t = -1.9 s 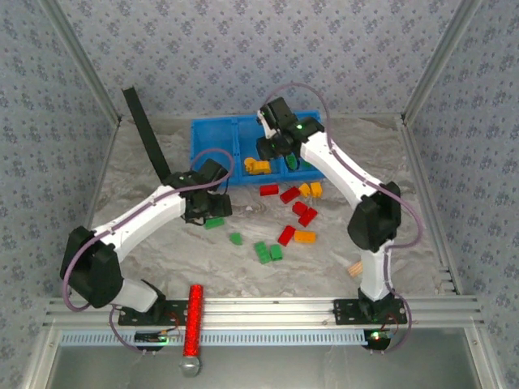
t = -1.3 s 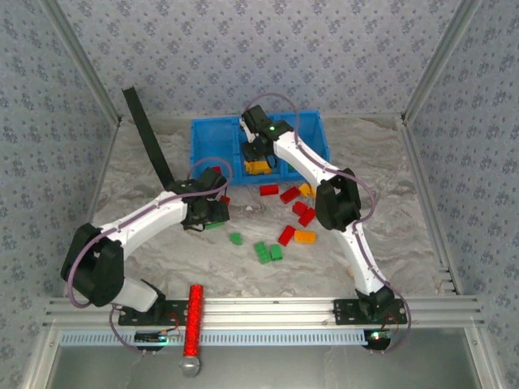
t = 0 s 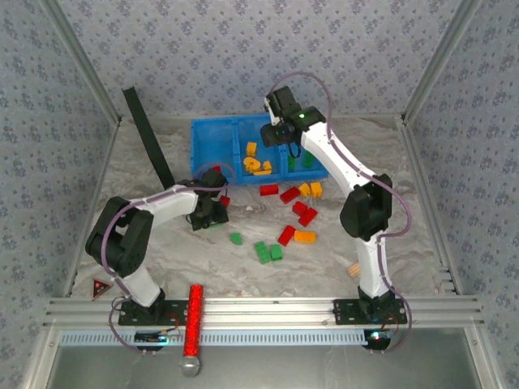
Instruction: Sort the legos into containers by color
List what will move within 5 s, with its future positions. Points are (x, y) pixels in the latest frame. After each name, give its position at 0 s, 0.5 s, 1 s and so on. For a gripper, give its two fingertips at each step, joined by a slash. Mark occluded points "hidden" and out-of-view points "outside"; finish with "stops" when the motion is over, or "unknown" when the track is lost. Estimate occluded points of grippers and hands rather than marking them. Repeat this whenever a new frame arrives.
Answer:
blue three-compartment bin: (259, 148) (259, 148) (259, 148) (259, 148) (259, 148) (258, 148) (256, 148) (254, 148) (250, 148) (248, 144) (254, 136)
long green brick: (214, 221) hidden hidden hidden hidden hidden hidden hidden hidden hidden (295, 142)
robot's left gripper: (204, 226)/(221, 221) (216, 189)/(233, 185) (260, 139)/(277, 137) (286, 138)/(302, 138) (296, 151)/(312, 151) (300, 160)/(316, 161) (296, 165)/(315, 165) (295, 169)/(313, 168) (291, 168)/(310, 166) (291, 166)/(310, 162) (297, 134)/(317, 127)
robot's right gripper: (269, 138)/(284, 133) (304, 169)/(320, 167) (312, 189)/(328, 191) (310, 202)/(325, 206) (307, 206)/(322, 211) (311, 193)/(328, 195) (310, 189)/(327, 190) (311, 187)/(325, 187) (308, 184)/(319, 184) (308, 185)/(322, 186) (311, 188)/(327, 189)

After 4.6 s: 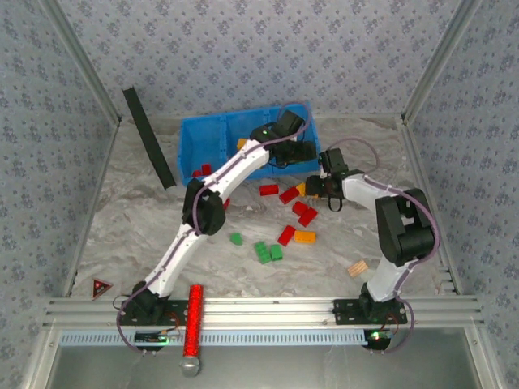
blue three-compartment bin: (247, 143) (255, 134) (253, 141) (252, 143) (257, 145) (263, 146) stops
small yellow brick: (242, 145) hidden hidden hidden hidden hidden (257, 139) stops
long green brick: hidden (295, 142) (287, 151) (292, 157) (299, 159) (304, 159) stops
long red brick: (221, 204) (221, 204) (221, 204) (221, 204) (221, 204) (221, 204) (221, 204) hidden hidden hidden (243, 193)
robot's left gripper: (292, 160)/(311, 156) (297, 134)/(318, 128) (302, 137)/(320, 131) (300, 139)/(315, 135) (271, 121)/(287, 117) (209, 159)/(226, 154) (201, 210)/(219, 211) (214, 209)/(230, 212) (222, 212)/(228, 213) (223, 195)/(229, 196) (217, 194)/(234, 195)
robot's right gripper: (310, 188)/(325, 189) (312, 189)/(328, 190) (315, 187)/(330, 188) (317, 177)/(335, 178) (310, 157)/(328, 159) (324, 158)/(330, 159) (334, 167)/(341, 168) (330, 167)/(349, 169) (310, 209)/(329, 213) (301, 212)/(321, 217) (298, 213)/(320, 218)

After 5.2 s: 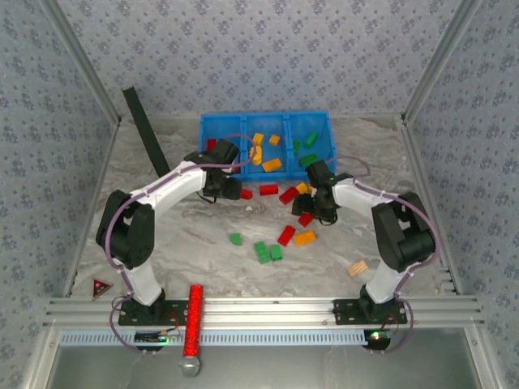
long red brick: (243, 193) (243, 193) (243, 194) (244, 194) (242, 198) (232, 213) stops
long red brick: (307, 216) (309, 207) (308, 190) (302, 151) (303, 151) (306, 155) hidden hidden hidden (220, 167) hidden
robot's left gripper: (217, 193)/(234, 195) (217, 191)/(235, 191) (228, 198)/(247, 191) (230, 203)/(248, 192) (235, 202)/(249, 191) (210, 226)/(226, 216) (169, 216)/(185, 201) (165, 231)/(182, 216) (170, 234)/(190, 220) (200, 223)/(219, 211) (220, 217)/(235, 205)
robot's right gripper: (298, 213)/(319, 218) (309, 216)/(317, 218) (305, 177)/(313, 177) (294, 142)/(302, 141) (297, 142)/(304, 141) (297, 144)/(304, 143) (222, 132)/(228, 129) (217, 160)/(222, 155) (215, 166)/(223, 153) (223, 143)/(233, 128) (308, 153)/(326, 149)

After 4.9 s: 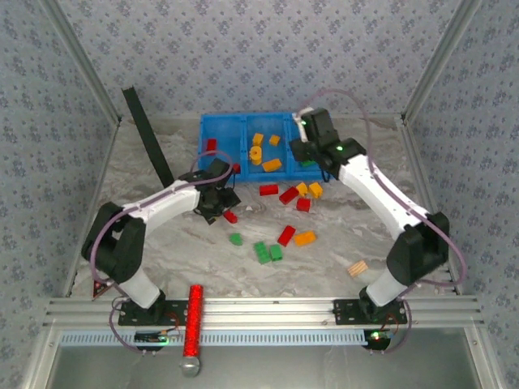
long red brick: (230, 215) (230, 216) (228, 216) hidden hidden (221, 157) stops
robot's left gripper: (217, 216)/(233, 204) (229, 225)/(237, 219) (226, 204)/(232, 202) (220, 160)/(226, 158) (217, 169)/(227, 167) (211, 162)/(226, 157) (207, 149)/(225, 144) (200, 157)/(220, 151) (199, 157)/(219, 152) (194, 175)/(223, 175) (214, 191)/(242, 194)
robot's right gripper: (297, 145)/(315, 138) (313, 188)/(331, 189) (316, 201)/(333, 204) (322, 212)/(341, 215) (318, 223)/(339, 228) (287, 240)/(307, 241) (269, 253)/(289, 250) (270, 253)/(284, 250) (282, 252)/(290, 250) (315, 212)/(322, 213) (309, 131)/(316, 131)

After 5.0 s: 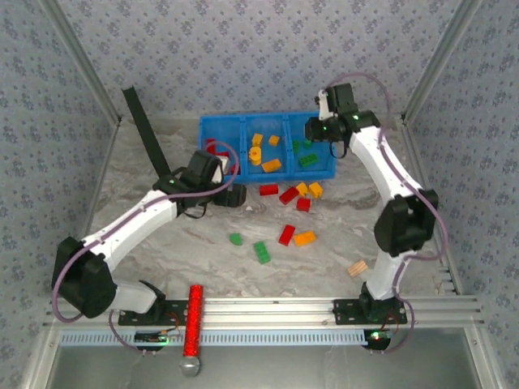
long red brick: (286, 235) (286, 235) (286, 235) (286, 235) (283, 235) (262, 219) (228, 161) (220, 165) stops
long yellow brick: (304, 238) (304, 238) (304, 238) (310, 244) (318, 252) (318, 252) (318, 252) (318, 252) (318, 252) (318, 252) (317, 246)
robot's left gripper: (214, 190)/(241, 194) (253, 211)/(277, 220) (273, 221)/(296, 232) (278, 224)/(299, 232) (277, 228)/(290, 232) (260, 216)/(268, 219) (223, 149)/(231, 149) (214, 158)/(222, 157) (212, 157)/(227, 157) (220, 128)/(238, 130) (207, 132)/(228, 137)
robot's right gripper: (310, 132)/(316, 132) (303, 147)/(310, 147) (299, 151)/(313, 150) (303, 144)/(320, 141) (312, 158)/(329, 156) (325, 192)/(345, 196) (312, 247)/(334, 258) (309, 250)/(331, 264) (307, 249)/(328, 262) (312, 249)/(327, 257) (313, 243)/(321, 245)

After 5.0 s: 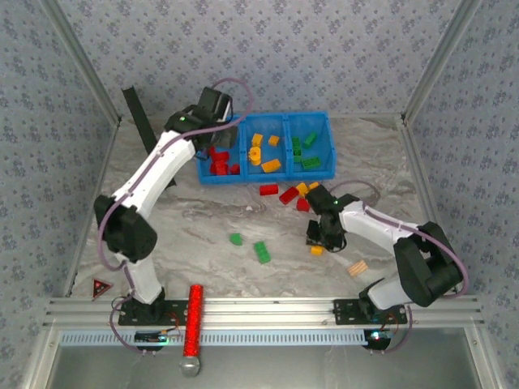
long yellow brick: (317, 246) hidden hidden hidden hidden hidden (252, 168) stops
long green brick: (262, 252) (262, 252) (262, 252) (262, 252) (262, 252) (262, 253) (262, 253) (271, 248) (283, 217) (296, 185) (306, 160)
robot's left gripper: (208, 132)/(228, 136) (181, 178)/(204, 179) (189, 219)/(212, 215) (193, 219)/(216, 215) (208, 193)/(231, 191) (210, 171)/(233, 169) (209, 172)/(232, 169) (207, 172)/(230, 169) (191, 178)/(216, 173) (187, 180)/(213, 176) (187, 181)/(212, 177)
robot's right gripper: (313, 244)/(321, 246) (283, 155)/(290, 153) (258, 148)/(265, 144) (254, 162)/(268, 154) (262, 173)/(281, 166) (252, 241)/(273, 232) (254, 256)/(268, 248) (267, 249)/(274, 246) (308, 160)/(316, 159) (305, 149)/(312, 147) (302, 152)/(315, 148)

